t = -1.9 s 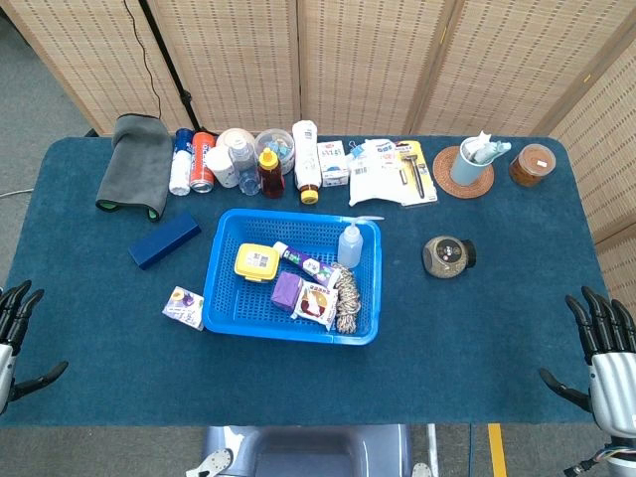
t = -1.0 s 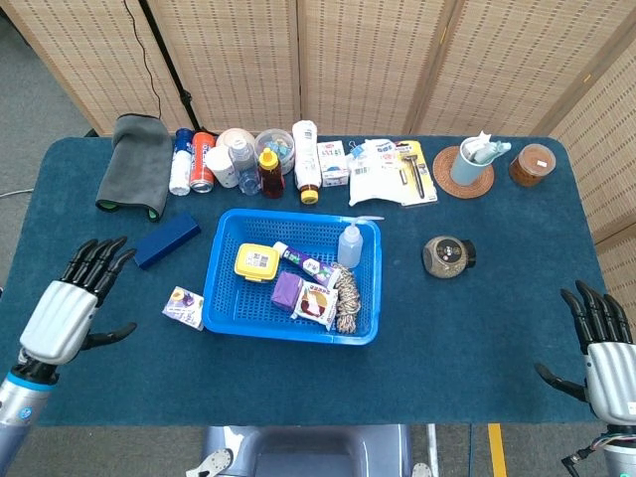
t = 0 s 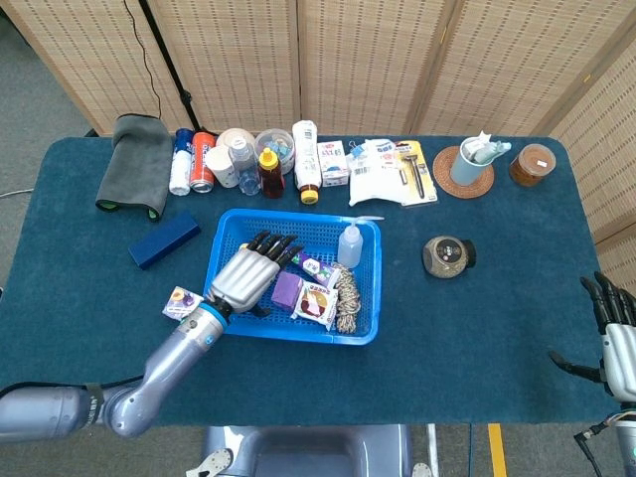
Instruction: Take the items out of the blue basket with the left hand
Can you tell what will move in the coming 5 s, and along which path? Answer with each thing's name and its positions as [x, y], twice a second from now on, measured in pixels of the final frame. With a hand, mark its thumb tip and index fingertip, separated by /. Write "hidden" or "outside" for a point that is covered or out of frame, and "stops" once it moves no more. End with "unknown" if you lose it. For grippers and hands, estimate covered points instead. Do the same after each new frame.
small purple box: [287, 291] [287, 291] [287, 291] [287, 291] [287, 291] [288, 283] [269, 264] [206, 262] [172, 265] [184, 260] [187, 254]
left robot hand: [268, 312]/[302, 247] [279, 309]/[307, 247] [281, 312]/[307, 259] [282, 311]/[307, 269] [284, 308]/[304, 275] [282, 299]/[305, 267] [264, 283]/[278, 251] [205, 281]/[210, 251] [172, 282]/[175, 248] [184, 285]/[189, 226] [222, 285]/[238, 214]

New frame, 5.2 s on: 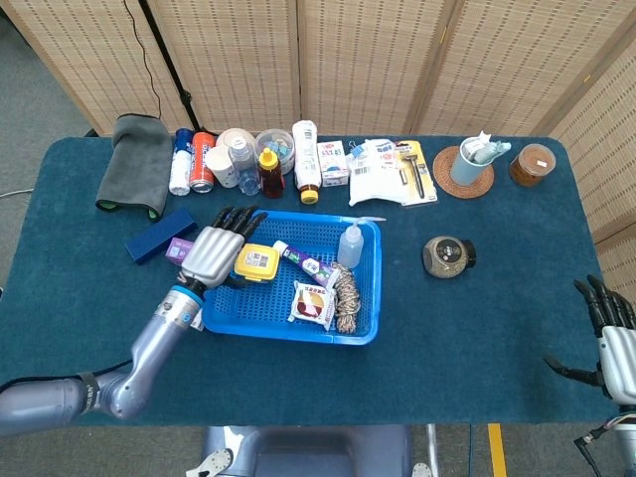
yellow lidded container: [256, 262] [256, 262] [256, 262] [259, 267] [255, 261] [231, 253] [161, 269] [130, 279] [140, 279] [139, 281] hidden
left robot hand: [243, 284]/[266, 214] [261, 292]/[282, 227] [264, 296]/[284, 238] [262, 290]/[282, 248] [260, 280]/[276, 242] [242, 271]/[251, 232] [173, 287]/[178, 247] [141, 298]/[143, 259] [154, 293]/[149, 244] [169, 292]/[166, 222] [225, 289]/[245, 221]
right robot hand: [546, 358]/[575, 282] [547, 355]/[577, 281] [548, 354]/[577, 279] [549, 354]/[578, 279] [547, 354]/[578, 280] [544, 356]/[574, 281] [538, 360]/[564, 284] [534, 363]/[558, 286] [535, 362]/[559, 286] [538, 360]/[563, 284] [545, 355]/[574, 280]

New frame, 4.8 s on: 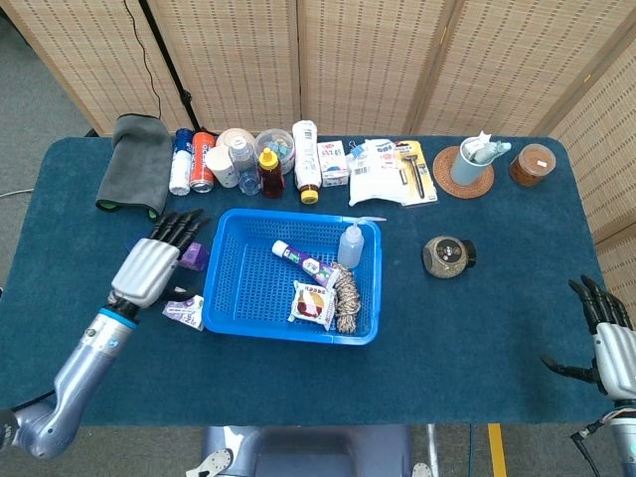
purple toothpaste tube: [307, 263] [307, 263] [307, 263] [307, 263] [307, 263] [307, 263] [307, 263] [306, 264] [301, 266] [291, 269] [290, 269]
left robot hand: [195, 292]/[210, 220] [269, 284]/[298, 223] [291, 283]/[315, 238] [300, 283]/[319, 249] [304, 274]/[320, 242] [304, 279]/[323, 248] [308, 284]/[328, 254] [310, 283]/[329, 258] [308, 280]/[324, 258] [302, 280]/[315, 258] [302, 279]/[312, 258]
right robot hand: [542, 357]/[569, 281] [550, 352]/[582, 278] [550, 351]/[582, 277] [551, 350]/[583, 277] [552, 350]/[584, 277] [553, 350]/[584, 277] [551, 349]/[582, 277] stops

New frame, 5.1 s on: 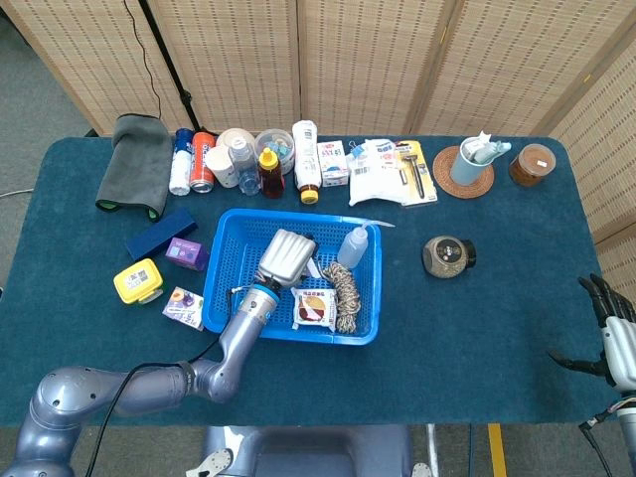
purple toothpaste tube: [290, 268] [291, 266] [272, 245] [191, 219] [129, 221] hidden hidden [120, 258] stops
left robot hand: [302, 279]/[312, 257] [303, 277]/[313, 255] [285, 254]/[293, 233] [209, 227]/[211, 204] [152, 225]/[148, 200] [154, 239]/[150, 192] [174, 237]/[173, 177] [216, 246]/[226, 222] [265, 269]/[288, 217] [304, 299]/[344, 250] [317, 306]/[349, 266]
right robot hand: [548, 352]/[578, 278] [549, 354]/[578, 279] [547, 355]/[577, 280] [544, 358]/[570, 282] [535, 362]/[559, 285] [533, 363]/[556, 286] [534, 362]/[558, 285] [537, 359]/[563, 283] [540, 355]/[568, 282] [544, 354]/[573, 280] [544, 354]/[573, 280]

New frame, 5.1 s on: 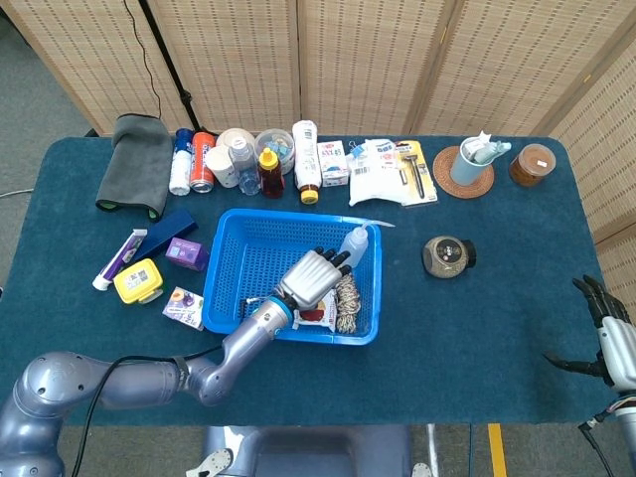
bundle of speckled rope: [346, 298] [346, 298] [346, 298] [341, 299] [338, 296] [334, 285] [258, 214] [179, 212] [181, 217] [198, 202] [198, 202]
left robot hand: [320, 307]/[350, 269] [324, 312]/[363, 272] [328, 307]/[365, 271] [329, 301]/[350, 281] [327, 296]/[344, 276] [322, 285]/[338, 260] [245, 219]/[249, 193] [168, 221]/[167, 194] [171, 235]/[174, 194] [209, 251]/[224, 189] [259, 288]/[290, 228]
right robot hand: [545, 354]/[573, 280] [546, 354]/[574, 280] [546, 354]/[575, 279] [545, 353]/[573, 279] [544, 354]/[571, 280] [542, 356]/[569, 281] [537, 359]/[562, 283] [532, 363]/[556, 286] stops

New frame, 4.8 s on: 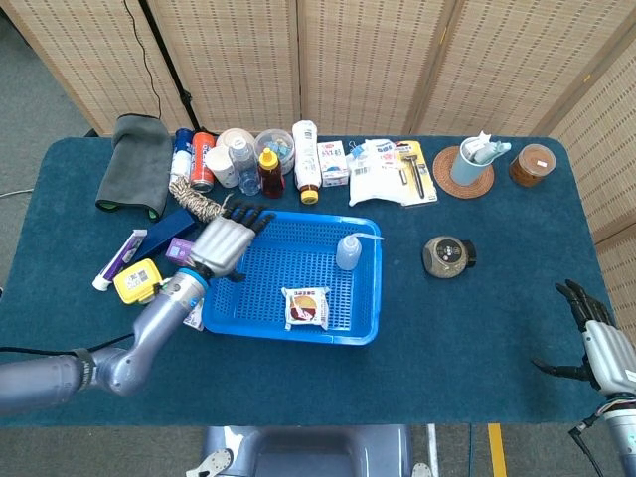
white snack packet: [306, 308] [306, 308] [306, 308] [306, 308] [306, 308] [306, 308] [306, 308] [306, 296] stops
left robot hand: [243, 277]/[273, 216] [282, 304]/[315, 246] [292, 317]/[328, 262] [296, 318]/[331, 267] [299, 304]/[333, 250] [296, 309]/[331, 252] [300, 319]/[335, 267] [300, 301]/[332, 242] [303, 295]/[336, 237] [289, 309]/[324, 256] [294, 313]/[327, 263]

